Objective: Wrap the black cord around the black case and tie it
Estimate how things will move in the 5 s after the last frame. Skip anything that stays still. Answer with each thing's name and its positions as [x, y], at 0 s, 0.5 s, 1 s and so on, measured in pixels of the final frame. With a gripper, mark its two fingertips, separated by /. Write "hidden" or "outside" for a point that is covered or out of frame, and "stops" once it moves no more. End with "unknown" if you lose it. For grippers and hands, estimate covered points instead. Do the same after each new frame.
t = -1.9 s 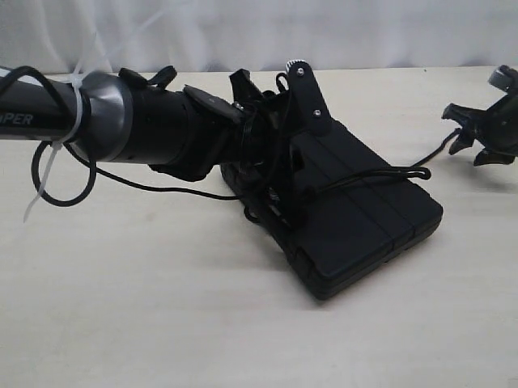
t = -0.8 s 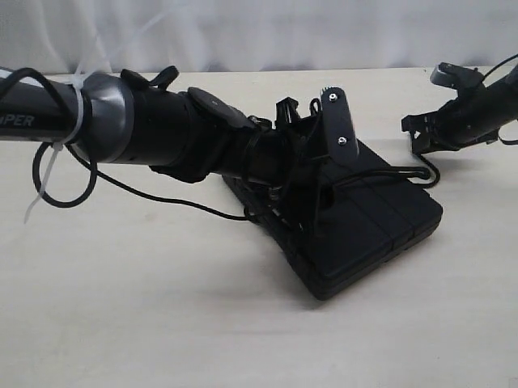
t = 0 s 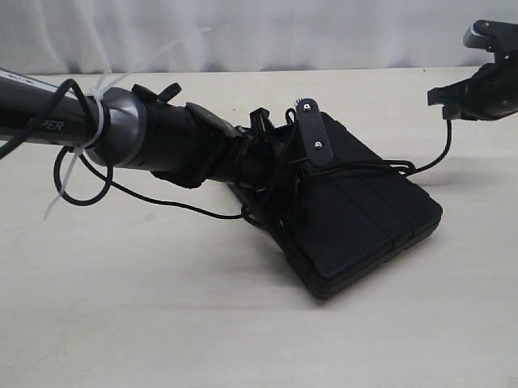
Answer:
black cord: [364, 171] [353, 162] [355, 163] [354, 164] [353, 164] [345, 162] [340, 157] stops
robot's left gripper: [314, 177]/[315, 183] [310, 149]/[312, 154] [314, 152]/[317, 156] [317, 153]/[320, 158] [317, 153]/[319, 158] [297, 133]/[299, 138] [291, 125]/[294, 130] [299, 129]/[302, 134] [298, 129]/[301, 133] [301, 131]/[304, 135] [296, 128]/[299, 132]
robot's right gripper: [444, 115]/[447, 115] [432, 111]/[435, 111] [446, 158]/[478, 171] [432, 133]/[456, 143] [419, 141]/[422, 141] [409, 154]/[411, 153] [404, 140]/[406, 140] [421, 140]/[428, 140] [427, 163]/[449, 169] [423, 162]/[426, 162] [427, 163]/[430, 163]

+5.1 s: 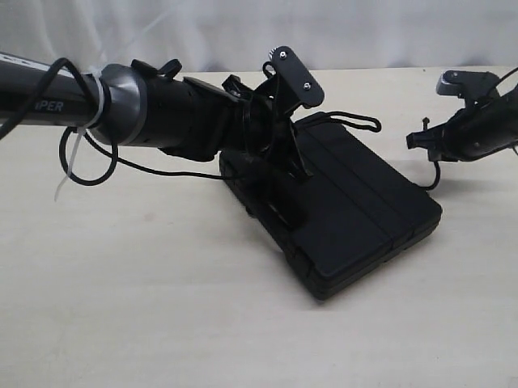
black cord: [340, 157] [329, 150] [329, 152] [325, 152] [338, 162] [344, 168] [345, 168] [347, 168] [350, 167] [352, 167] [357, 159]
robot's left gripper: [296, 128]/[299, 132] [276, 117]/[280, 121] [281, 121]/[284, 125] [275, 124]/[279, 128] [319, 136]/[321, 141] [346, 166]/[347, 172] [350, 172]/[351, 177] stops
robot's right gripper: [430, 158]/[432, 158] [400, 149]/[402, 148] [376, 159]/[378, 157] [376, 156]/[378, 155] [376, 153]/[378, 152] [378, 143]/[380, 142] [374, 145]/[385, 138] [379, 112]/[395, 104] [360, 103]/[386, 98] [356, 128]/[379, 123] [365, 108]/[367, 107]

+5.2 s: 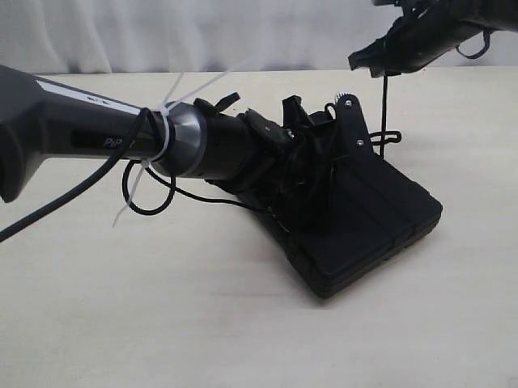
black plastic case: [330, 202] [322, 160] [326, 174] [329, 188] stops
black cord: [359, 154] [350, 124] [359, 121] [369, 117] [372, 119] [374, 120] [379, 132] [386, 147] [391, 159] [394, 158] [399, 154]
robot's left gripper: [339, 157]/[340, 162] [318, 117]/[333, 151] [329, 109]/[348, 146] [331, 113]/[341, 131] [383, 135]/[392, 154] [383, 104]/[392, 122] [382, 152]/[382, 152] [380, 163]/[380, 163] [355, 171]/[355, 172] [444, 170]/[444, 171] [475, 148]/[475, 148]
robot's right gripper: [371, 73]/[374, 72] [388, 20]/[391, 19] outside outside outside outside outside outside outside outside [483, 24]/[486, 24]

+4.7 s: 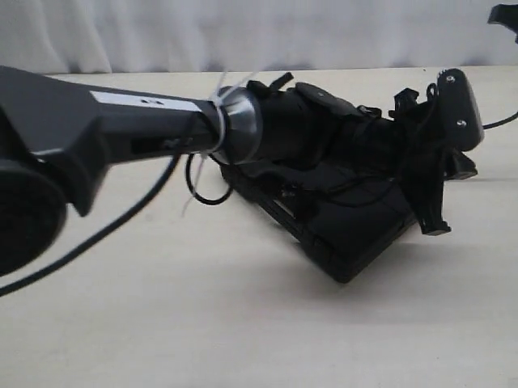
black cord: [395, 157] [402, 152] [406, 149] [406, 149] [406, 149] [406, 149] [406, 150] [405, 152] [402, 156] [395, 163] [395, 163]
robot's left gripper: [482, 173]/[482, 173] [447, 119]/[447, 119] [359, 49]/[359, 49] [392, 114]/[392, 114] [400, 141]/[400, 141] [460, 148]/[460, 148] [431, 168]/[431, 168] [382, 184]/[382, 184] [412, 140]/[412, 140] [394, 153]/[394, 153] [381, 146]/[381, 147]
robot's right gripper: [516, 37]/outside [484, 21]/[487, 22] [484, 22]/[487, 22] [483, 26]/[486, 26] [479, 28]/[482, 29] [479, 29]/[482, 29] [479, 29]/[482, 29] [478, 34]/[481, 35] [488, 63]/[491, 64] outside outside

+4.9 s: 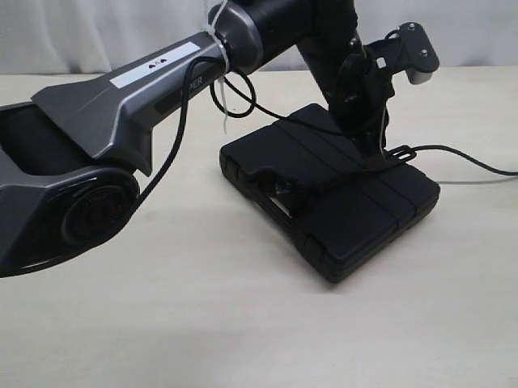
black plastic case: [329, 191] [329, 191] [313, 189] [248, 180] [245, 180] [246, 180] [248, 180] [252, 182] [256, 183] stops
black cord: [395, 163] [395, 163] [385, 166] [343, 178] [343, 178] [344, 178] [345, 178] [346, 178] stops
robot's left gripper: [381, 147]/[381, 147] [361, 109]/[361, 109] [359, 99]/[359, 99] [353, 78]/[353, 78] [353, 64]/[353, 64] [328, 113]/[328, 113] [319, 120]/[319, 120] [305, 189]/[305, 189] [289, 181]/[289, 181] [293, 118]/[293, 118] [271, 54]/[271, 54]
robot's right gripper: outside [482, 125]/[485, 126] [421, 176]/[424, 175] [322, 207]/[324, 206] [364, 189]/[368, 184] [366, 203]/[383, 182] [398, 179]/[400, 176] [404, 183]/[406, 181] [410, 177]/[413, 174] [371, 126]/[406, 100] [417, 34]/[421, 32]

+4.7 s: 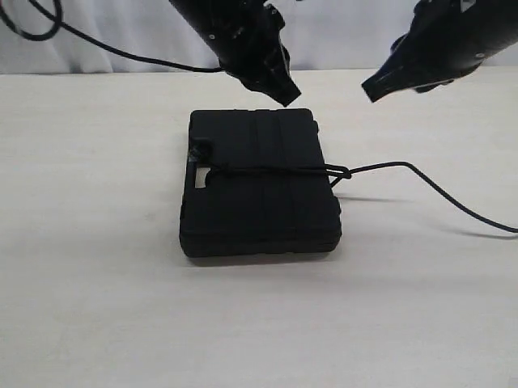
robot's left gripper: [288, 97]/[288, 97] [247, 35]/[247, 35] outside outside outside outside outside outside outside outside outside
robot's right gripper: [391, 80]/[411, 68] outside outside outside outside stops

